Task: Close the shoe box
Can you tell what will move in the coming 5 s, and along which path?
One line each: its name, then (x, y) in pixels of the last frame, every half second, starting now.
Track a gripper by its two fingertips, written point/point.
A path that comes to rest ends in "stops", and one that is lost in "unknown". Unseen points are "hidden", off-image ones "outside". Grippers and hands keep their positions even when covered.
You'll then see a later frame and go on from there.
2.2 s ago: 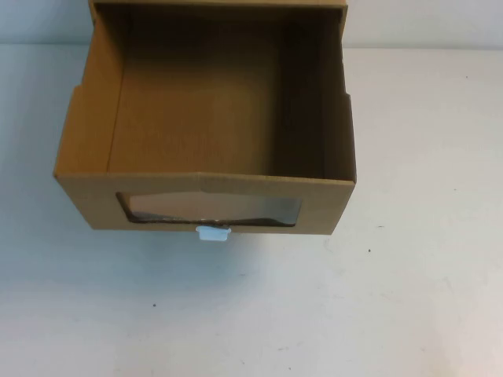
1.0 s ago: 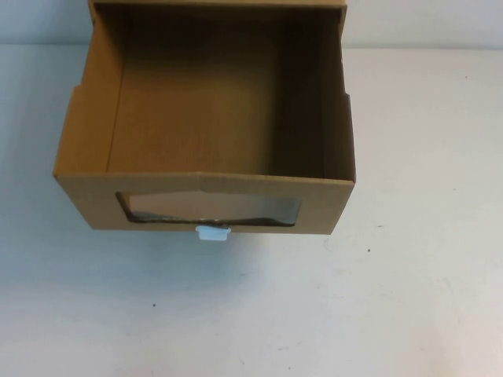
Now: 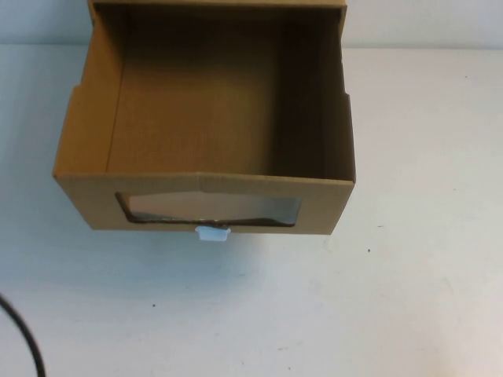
brown cardboard shoe box drawer with window: (209, 122) (209, 122) (209, 122) (209, 122) (209, 122) (209, 122) (209, 122) (208, 127) (208, 126) (207, 123) (214, 104)
right gripper: outside outside outside outside outside (418, 265)/(420, 283) (275, 218)/(282, 239) (222, 185)/(230, 205) (216, 192)/(226, 212) (219, 210)/(231, 229) (225, 155)/(234, 173)

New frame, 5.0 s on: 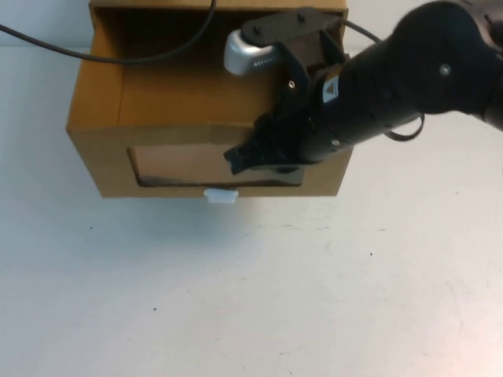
brown cardboard shoe box drawer with window: (214, 104) (215, 85) (216, 82) (217, 71) (218, 67) (218, 61) (219, 53) (219, 47) stops
right gripper: (225, 155)/(234, 173) (204, 101)/(212, 118) (227, 82)/(239, 112) (217, 51)/(227, 77) (225, 46)/(234, 78) (228, 37)/(235, 67) (230, 25)/(235, 50) (251, 19)/(255, 40) (352, 34)/(356, 58) (453, 49)/(458, 75) outside

